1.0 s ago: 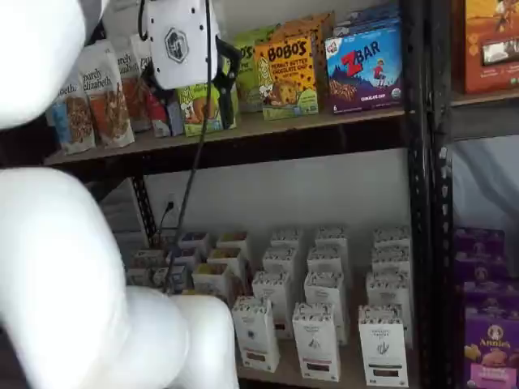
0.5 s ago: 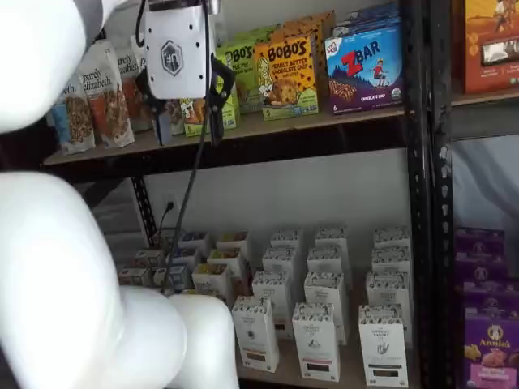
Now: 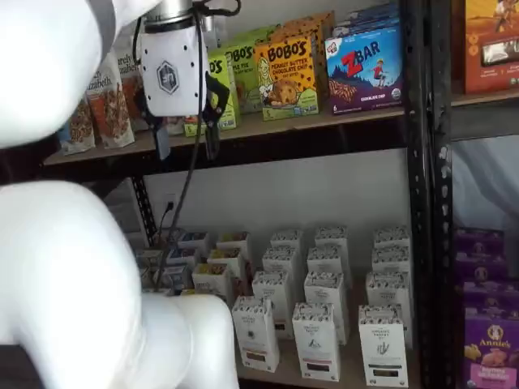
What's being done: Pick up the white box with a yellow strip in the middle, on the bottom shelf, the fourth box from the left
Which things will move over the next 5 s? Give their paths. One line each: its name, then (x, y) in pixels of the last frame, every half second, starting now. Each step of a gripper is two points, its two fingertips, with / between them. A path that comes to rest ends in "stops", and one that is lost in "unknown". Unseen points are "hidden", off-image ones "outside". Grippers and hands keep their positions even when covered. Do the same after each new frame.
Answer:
gripper: (164, 148)/(210, 148) (170, 163)/(213, 161) (179, 181)/(219, 176) (182, 203)/(220, 198) (174, 217)/(210, 215) (172, 234)/(207, 236) (183, 250)/(216, 251) (192, 258)/(224, 260) (203, 265)/(234, 267) (211, 276)/(241, 276) (211, 283)/(242, 284)

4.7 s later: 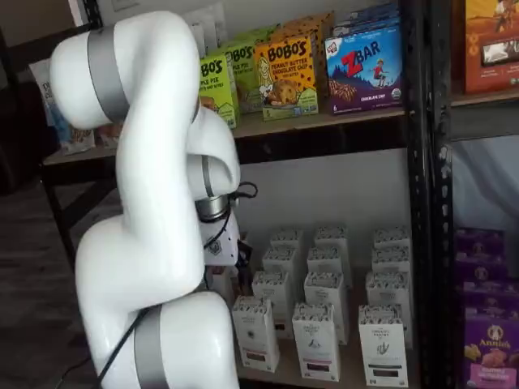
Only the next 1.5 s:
gripper: (212, 278)/(242, 279) (212, 286)/(242, 287) (212, 292)/(242, 294) (216, 298)/(245, 300)

